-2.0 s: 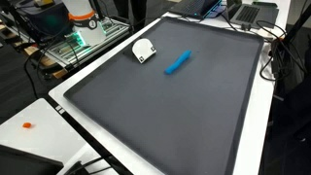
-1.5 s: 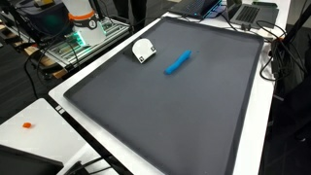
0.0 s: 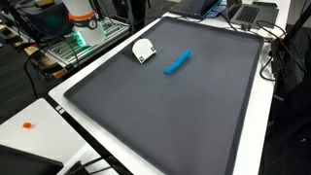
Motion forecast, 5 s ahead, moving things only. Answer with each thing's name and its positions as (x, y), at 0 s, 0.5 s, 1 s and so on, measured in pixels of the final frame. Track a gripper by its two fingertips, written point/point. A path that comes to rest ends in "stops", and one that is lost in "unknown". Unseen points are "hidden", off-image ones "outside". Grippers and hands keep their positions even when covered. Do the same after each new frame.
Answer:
white dough scraper: (144, 50) (144, 50) (144, 50) (144, 50) (144, 50) (144, 50) (144, 50) (145, 50) (147, 50) (149, 46) (156, 31)
gripper: (129, 11)/(149, 9) (132, 22)/(151, 22) (135, 32)/(153, 34) (135, 38)/(152, 41) (137, 42)/(153, 45) (139, 44)/(155, 47) (141, 47)/(156, 50) (145, 50)/(154, 52) (151, 52)/(151, 52) (152, 50)/(153, 50) (155, 34)/(156, 34)

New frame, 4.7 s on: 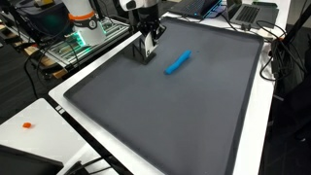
white dough scraper: (150, 42) (161, 22) (172, 24) (183, 27) (187, 30) (188, 33) (190, 40) (191, 45) (192, 47) (192, 49) (191, 51)
gripper: (153, 45)/(154, 45) (160, 24)/(160, 24) (174, 21)/(175, 21) (181, 29)/(181, 29) (183, 35)/(183, 35) (184, 36)/(184, 36) (186, 43)/(186, 43) (186, 48)/(187, 48) (188, 50)/(188, 50) (188, 52)/(189, 52) (187, 53)/(188, 53)

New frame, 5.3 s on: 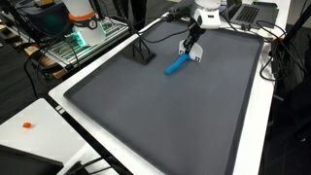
white dough scraper: (190, 51) (188, 49) (186, 47) (185, 44) (187, 41) (188, 40) (185, 44) (184, 48) (184, 50) (183, 52) (183, 53)
gripper: (187, 53)/(187, 53) (184, 52)/(185, 52) (182, 50)/(183, 49) (181, 46)/(182, 46) (183, 44)/(183, 43) (184, 43)/(185, 43) (181, 47)/(181, 47) (179, 51)/(180, 51) (180, 53)/(180, 52) (180, 54)/(180, 54) (180, 55)/(180, 55)

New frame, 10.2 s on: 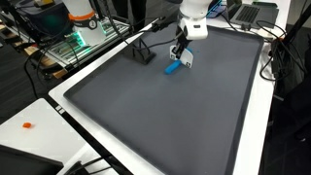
white dough scraper: (181, 56) (182, 55) (183, 52) (182, 53) (178, 56) (176, 58) (175, 60) (174, 60) (174, 60) (175, 58) (174, 57)
gripper: (178, 58)/(178, 58) (177, 57)/(178, 57) (179, 55)/(179, 54) (178, 56)/(178, 55) (174, 59)/(174, 58) (172, 61)/(172, 60) (171, 62)/(171, 61) (170, 62)/(171, 62) (171, 61)/(171, 61) stops

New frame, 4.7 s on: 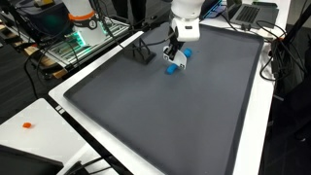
white dough scraper: (175, 57) (173, 57) (170, 57) (165, 54) (166, 51) (168, 48) (165, 46) (159, 46) (152, 49) (149, 51) (147, 52)
gripper: (171, 60)/(172, 59) (169, 59)/(169, 59) (167, 59)/(167, 59) (161, 57)/(161, 56) (162, 56)/(162, 55) (165, 50)/(165, 50) (163, 44)/(164, 44) (158, 46)/(159, 46) (153, 47)/(153, 47) (151, 49)/(151, 50) (150, 51)/(151, 51)

